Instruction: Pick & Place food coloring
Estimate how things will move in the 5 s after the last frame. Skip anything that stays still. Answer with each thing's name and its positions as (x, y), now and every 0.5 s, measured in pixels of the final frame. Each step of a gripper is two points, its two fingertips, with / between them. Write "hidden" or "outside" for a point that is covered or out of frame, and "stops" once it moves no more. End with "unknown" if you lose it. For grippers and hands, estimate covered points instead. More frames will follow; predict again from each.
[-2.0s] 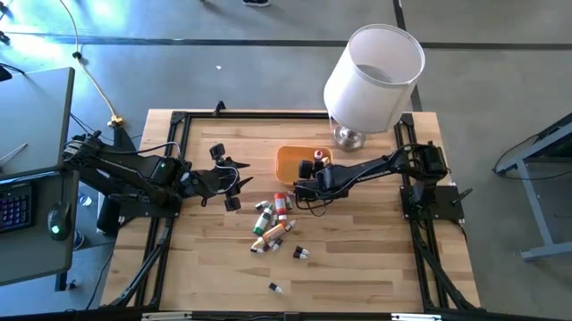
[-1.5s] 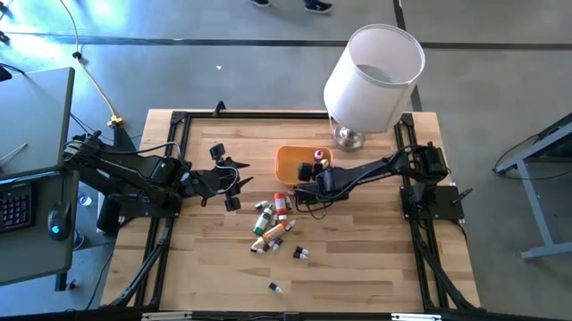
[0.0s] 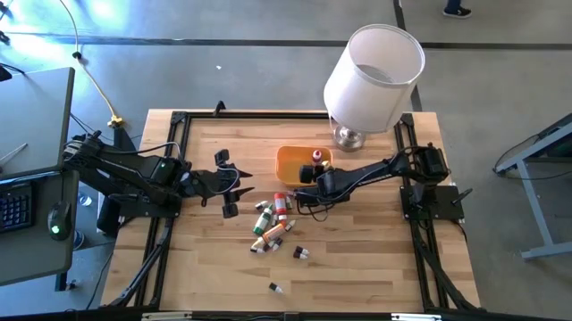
robot's left gripper: (253, 176)/(255, 186) (253, 176)/(255, 186) (253, 176)/(255, 186) (253, 176)/(255, 186) (253, 176)/(255, 186) (253, 176)/(255, 186) (253, 176)/(255, 186) (254, 180)/(255, 191) (261, 180)/(262, 191) (265, 195)/(264, 206) (271, 198)/(274, 206)
robot's right gripper: (329, 166)/(323, 166) (330, 167)/(322, 167) (329, 166)/(321, 165) (329, 162)/(322, 161) (335, 162)/(329, 159) (320, 217)/(319, 208) (290, 229)/(288, 220) (295, 225)/(294, 216) (290, 215)/(289, 207) (294, 216)/(293, 208) (295, 216)/(294, 208)

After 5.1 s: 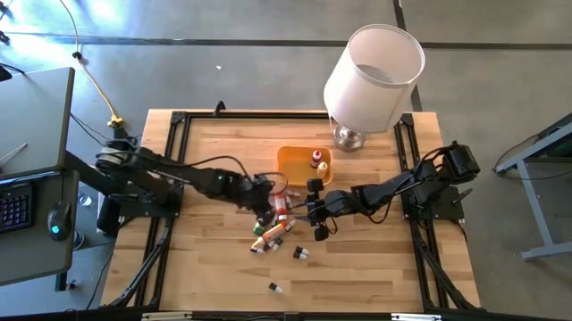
green food coloring bottle: (263, 220) (263, 220) (262, 221) (261, 222) (260, 222) (269, 205) (287, 176) (299, 157) (304, 155) (305, 157) (305, 160)
robot's left gripper: (268, 199)/(273, 206) (264, 205)/(269, 210) (265, 207)/(270, 212) (263, 213)/(268, 218) (265, 213)/(268, 217) (278, 205)/(280, 210) (294, 159)/(296, 165) (304, 147)/(307, 151) (309, 150)/(312, 154) stops
robot's right gripper: (295, 216)/(294, 208) (295, 216)/(294, 208) (295, 216)/(294, 208) (296, 216)/(295, 208) (296, 216)/(295, 208) (296, 217)/(295, 209) (296, 207)/(297, 199) (321, 214)/(321, 206) stops

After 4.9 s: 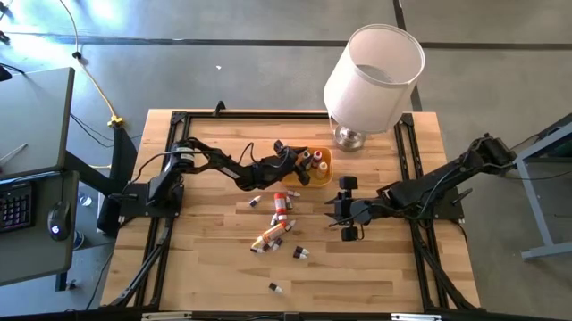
robot's left gripper: (307, 148)/(313, 154) (307, 141)/(313, 148) (291, 157)/(295, 166) (260, 219)/(262, 228) (255, 234)/(258, 242) (257, 235)/(260, 244) (260, 230)/(262, 239) (264, 231)/(265, 240) stops
robot's right gripper: (325, 213)/(325, 205) (325, 213)/(325, 205) (323, 213)/(323, 205) (312, 223)/(312, 214) (302, 222)/(302, 213) (301, 218)/(300, 209) (301, 230)/(299, 222) (295, 232)/(293, 224) stops

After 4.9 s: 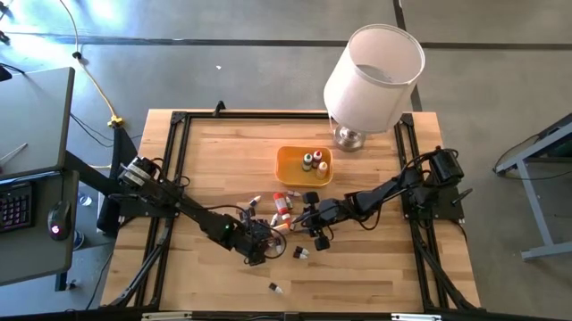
robot's left gripper: (266, 230)/(268, 239) (258, 227)/(259, 237) (242, 225)/(245, 234) (261, 232)/(263, 242) (263, 231)/(265, 240) (264, 228)/(266, 237) (265, 231)/(266, 240) (263, 227)/(266, 236) (264, 228)/(267, 237) stops

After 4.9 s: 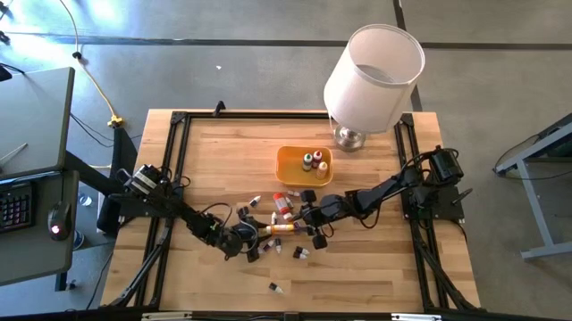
orange food coloring bottle: (278, 229) (279, 230) (278, 218) (277, 207) (281, 170) (283, 157) (288, 157) (293, 157) stops
robot's left gripper: (268, 228)/(270, 237) (270, 232)/(271, 236) (274, 228)/(275, 234) (272, 205)/(273, 211) (281, 161)/(282, 167) (283, 156)/(284, 161) (288, 155)/(289, 160) (290, 149)/(292, 158) (293, 144)/(295, 153) (271, 148)/(272, 158) (256, 174)/(255, 182)
robot's right gripper: (291, 231)/(289, 223) (293, 231)/(291, 223) (293, 231)/(292, 223) (301, 234)/(300, 226) (311, 237)/(310, 230) (310, 236)/(308, 229) (309, 236)/(308, 229) (309, 236)/(308, 229) (309, 238)/(308, 231) (301, 229)/(300, 221) (291, 213)/(293, 207)

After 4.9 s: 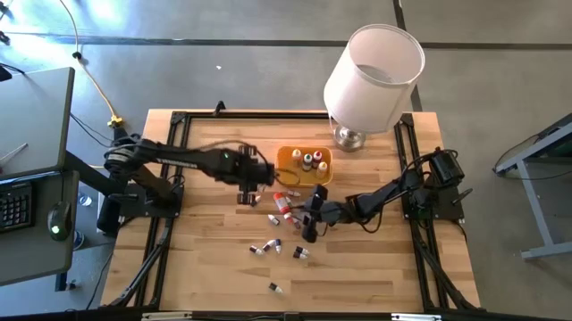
red food coloring bottle: (283, 207) (283, 207) (283, 206) (279, 208) (277, 210) (277, 211) (276, 212) (275, 213) stops
robot's left gripper: (255, 169)/(255, 178) (262, 179)/(262, 184) (265, 180)/(266, 185) (266, 182)/(267, 187) (264, 192)/(264, 196) (272, 195)/(272, 198) (267, 206)/(267, 206) (263, 206)/(263, 206) (263, 200)/(263, 200) stops
robot's right gripper: (291, 214)/(293, 207) (285, 212)/(288, 205) (285, 216)/(289, 210) (286, 214)/(290, 208) (287, 216)/(289, 209) (287, 216)/(289, 209) (284, 215)/(285, 208) (281, 217)/(282, 209) stops

